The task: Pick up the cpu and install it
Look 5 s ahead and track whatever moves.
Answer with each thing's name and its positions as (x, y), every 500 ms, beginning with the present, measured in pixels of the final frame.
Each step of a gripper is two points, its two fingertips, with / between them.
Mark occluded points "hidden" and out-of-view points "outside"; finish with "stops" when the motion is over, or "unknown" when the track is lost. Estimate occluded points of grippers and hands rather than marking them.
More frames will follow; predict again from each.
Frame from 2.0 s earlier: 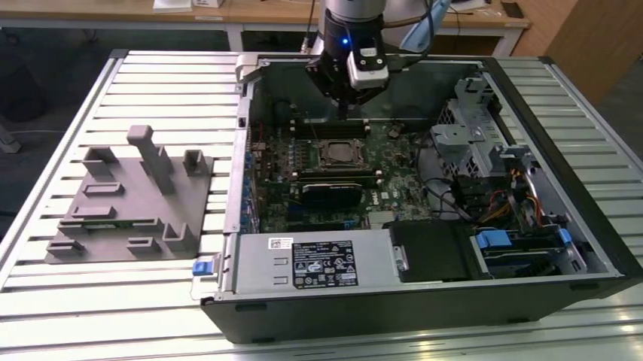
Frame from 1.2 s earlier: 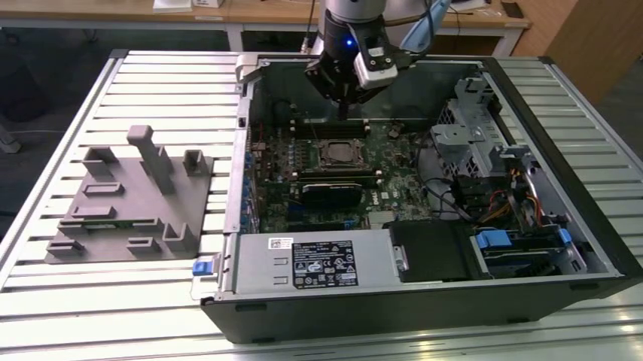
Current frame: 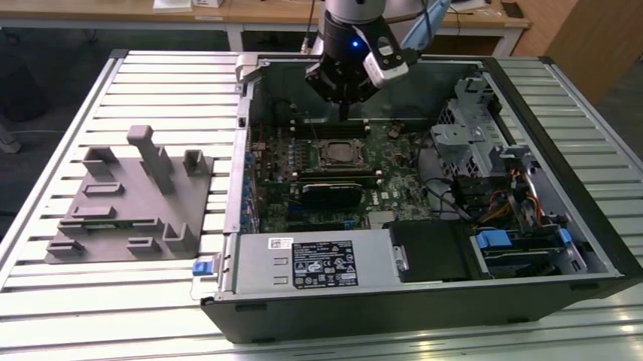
gripper: (342, 125)/(341, 125) (339, 125)/(339, 125) (334, 125)/(334, 125) (331, 127)/(331, 127) (325, 129)/(325, 129) (318, 130)/(317, 130) (313, 131)/(313, 131) (309, 131)/(309, 131) (305, 132)/(305, 132) (302, 128)/(301, 128) (302, 126)/(301, 126)

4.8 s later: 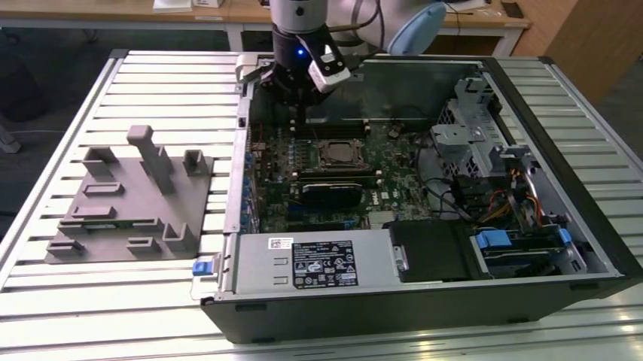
metal CPU socket lever: (314, 132) (315, 132) (316, 132) (318, 131) (318, 131) (318, 131) (325, 132) (335, 132) stops
gripper: (302, 127)/(301, 127) (303, 126)/(303, 126) (309, 125)/(308, 125) (312, 125)/(312, 125) (313, 126)/(313, 126) (314, 126)/(313, 126) (315, 126)/(315, 126) (319, 126)/(319, 126) (322, 125)/(322, 125) stops

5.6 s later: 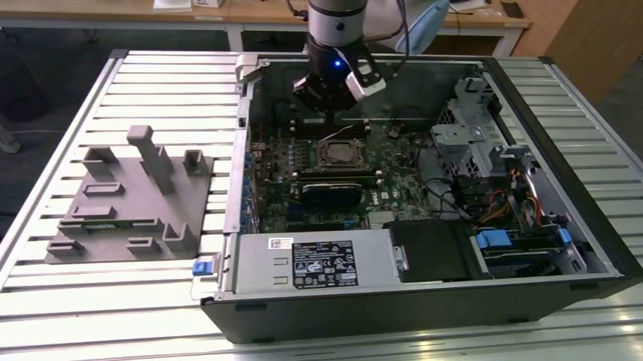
gripper: (329, 129)/(328, 129) (331, 130)/(331, 130) (333, 131)/(333, 131) (336, 131)/(335, 131) (338, 132)/(337, 132) (339, 132)/(339, 132) (341, 133)/(341, 133) (344, 134)/(344, 134) stops

